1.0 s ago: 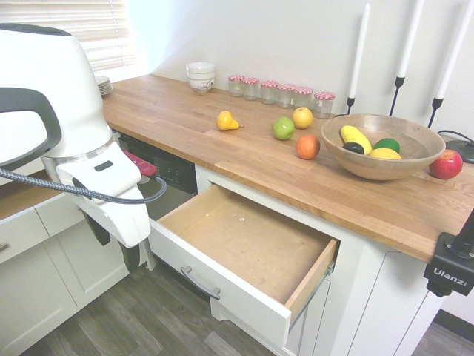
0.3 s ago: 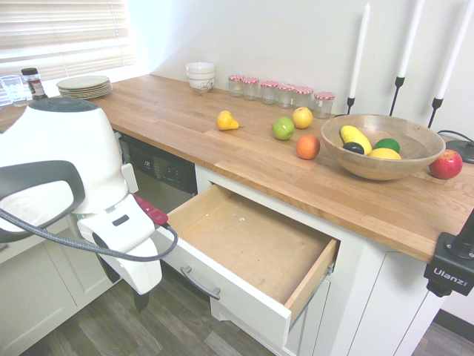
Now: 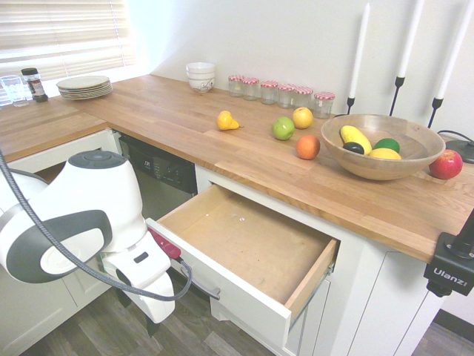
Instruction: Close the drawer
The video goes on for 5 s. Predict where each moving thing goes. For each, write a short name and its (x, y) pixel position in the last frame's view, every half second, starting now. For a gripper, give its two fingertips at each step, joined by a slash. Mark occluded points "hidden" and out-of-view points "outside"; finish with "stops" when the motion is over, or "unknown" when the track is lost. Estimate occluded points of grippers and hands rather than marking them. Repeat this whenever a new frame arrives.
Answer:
white wooden drawer with metal handle: (241, 257) (241, 257) (241, 257) (241, 257) (241, 257) (245, 255) (256, 249) (267, 243) (272, 236) (275, 230) (277, 226)
gripper: (159, 320)/(135, 297) (189, 320)/(166, 301) (201, 307)/(179, 289) (197, 302)/(185, 291) (195, 298)/(189, 294) (202, 288)/(202, 288) (214, 272)/(214, 272) (233, 253)/(233, 253) (243, 237)/(243, 237) (252, 230)/(252, 230) (258, 223)/(258, 223)

